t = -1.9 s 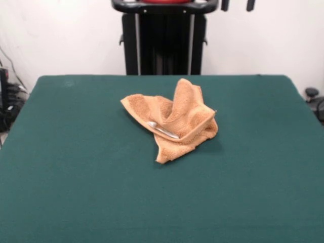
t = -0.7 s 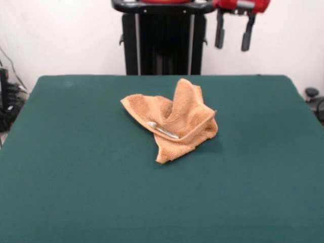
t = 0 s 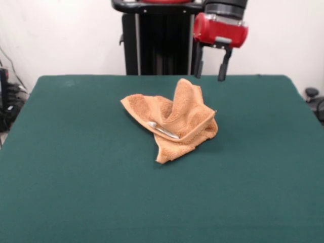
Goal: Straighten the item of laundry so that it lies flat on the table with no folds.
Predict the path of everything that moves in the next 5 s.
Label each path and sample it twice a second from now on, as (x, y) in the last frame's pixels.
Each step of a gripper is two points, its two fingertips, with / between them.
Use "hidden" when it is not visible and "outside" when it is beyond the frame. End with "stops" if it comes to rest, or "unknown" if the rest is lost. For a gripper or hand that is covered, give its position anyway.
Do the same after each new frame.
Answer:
gripper: (222, 78)/(204, 76) (213, 83)/(196, 81) (216, 86)/(198, 84) (228, 94)/(211, 94) (229, 98)/(213, 98) (233, 97)/(217, 97) (234, 99)/(219, 98) (220, 101)/(205, 100) (214, 102)/(199, 100) (210, 103)/(194, 100) (207, 106)/(190, 103)

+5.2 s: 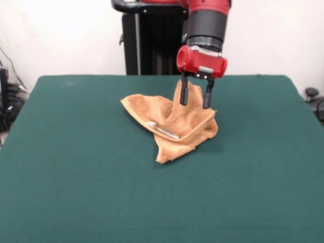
gripper: (206, 107)/(190, 104) (215, 108)/(199, 106) (228, 105)/(212, 103) (227, 103)/(210, 102) (233, 103)/(217, 101) (239, 102)/(223, 101) (237, 102)/(222, 101) (226, 104)/(212, 103) (221, 106)/(206, 105) (217, 107)/(202, 105) (216, 107)/(201, 105)

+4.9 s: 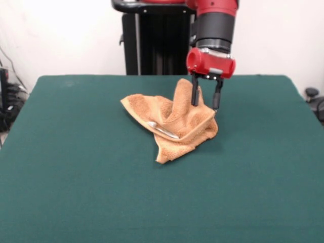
gripper: (216, 107)/(200, 105) (216, 107)/(201, 105) (218, 108)/(203, 106) (218, 109)/(203, 108) (220, 109)/(205, 108) (220, 109)/(205, 108) (220, 109)/(205, 108) (219, 109)/(205, 109) (220, 108)/(206, 108) (222, 108)/(208, 108) (222, 110)/(208, 110)

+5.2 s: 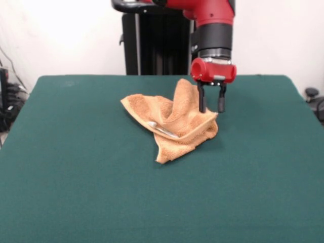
gripper: (221, 111)/(208, 111) (226, 110)/(212, 110) (238, 107)/(223, 106) (237, 107)/(223, 106) (240, 107)/(226, 106) (231, 107)/(217, 105) (221, 108)/(207, 105) (217, 108)/(202, 106) (215, 108)/(201, 106) (216, 107)/(202, 107) (221, 108)/(208, 108)

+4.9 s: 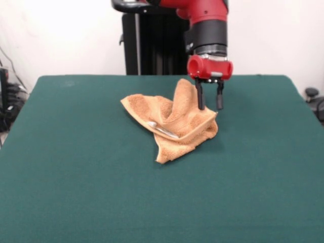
gripper: (220, 108)/(206, 108) (225, 108)/(212, 109) (232, 108)/(218, 108) (239, 108)/(226, 108) (226, 111)/(213, 110) (216, 108)/(201, 105) (217, 107)/(202, 103) (217, 107)/(202, 103) (214, 106)/(200, 103) stops

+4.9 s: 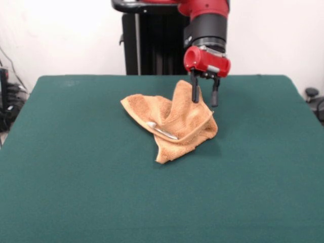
gripper: (214, 105)/(201, 102) (214, 105)/(200, 102) (210, 105)/(197, 102) (211, 96)/(199, 95) (225, 92)/(214, 91) (238, 91)/(228, 90) (228, 94)/(215, 89) (219, 93)/(207, 84) (212, 92)/(200, 83) (197, 90)/(186, 82) (188, 80)/(179, 72)

